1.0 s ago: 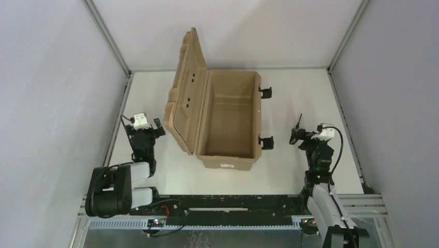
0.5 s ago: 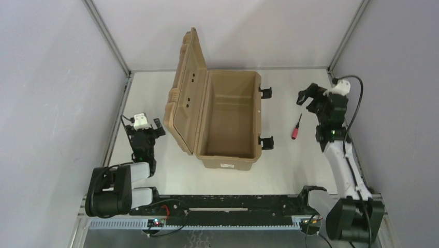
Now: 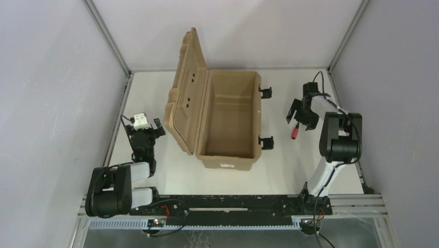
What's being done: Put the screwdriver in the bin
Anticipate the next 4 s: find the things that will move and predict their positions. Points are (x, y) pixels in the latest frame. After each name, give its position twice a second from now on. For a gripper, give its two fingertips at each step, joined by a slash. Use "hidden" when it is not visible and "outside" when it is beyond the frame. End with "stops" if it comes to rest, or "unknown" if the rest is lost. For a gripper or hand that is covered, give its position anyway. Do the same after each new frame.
red-handled screwdriver: (296, 127) (295, 127) (289, 99) (236, 97) (227, 120) (229, 125) stops
right gripper: (287, 123)/(306, 129) (294, 125)/(298, 126) (287, 97)/(292, 98) (233, 95)/(238, 95) (225, 120)/(230, 119) (224, 123)/(232, 123) (225, 112)/(244, 112) (256, 93)/(273, 99) (280, 121)/(296, 127)

